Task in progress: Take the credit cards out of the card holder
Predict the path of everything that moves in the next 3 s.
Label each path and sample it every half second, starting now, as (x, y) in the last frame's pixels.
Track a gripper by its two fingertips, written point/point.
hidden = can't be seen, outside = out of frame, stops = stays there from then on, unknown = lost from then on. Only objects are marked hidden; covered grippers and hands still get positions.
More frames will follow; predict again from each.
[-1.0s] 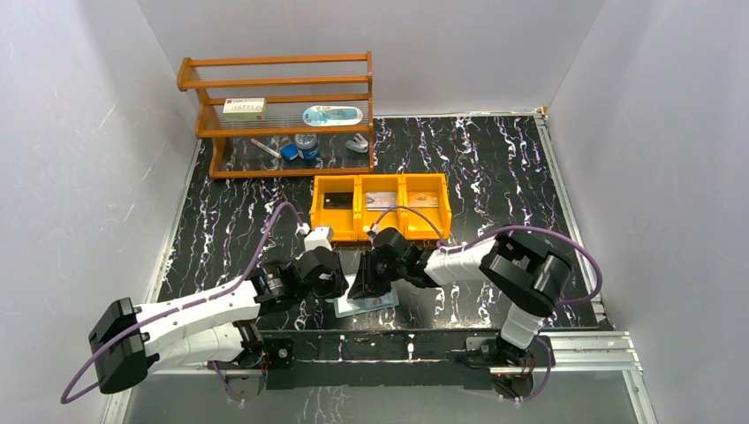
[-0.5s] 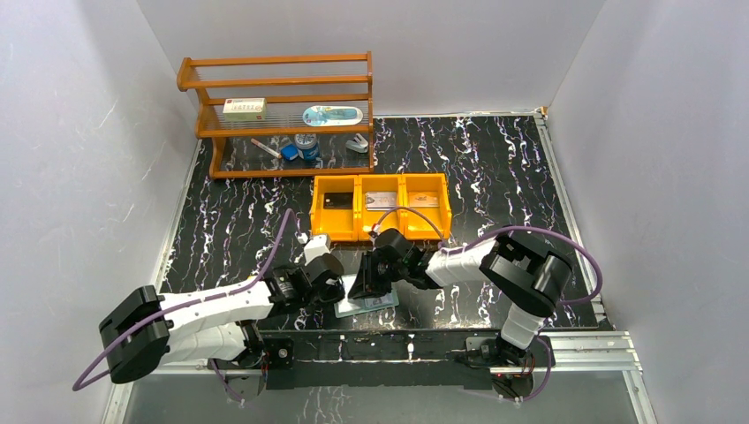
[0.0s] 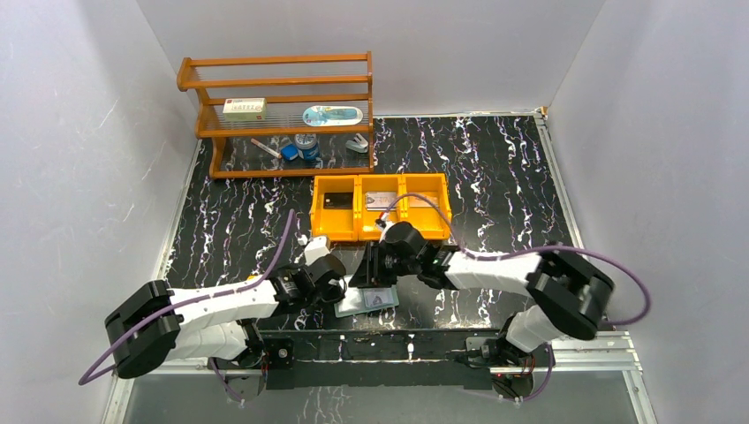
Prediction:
left gripper: (343, 299)/(345, 292) (349, 296)/(350, 289) (359, 295)/(362, 287) stops
right gripper: (349, 283)/(357, 287) (382, 273)/(389, 278) (381, 279)/(389, 283) (377, 285)/(385, 288) stops

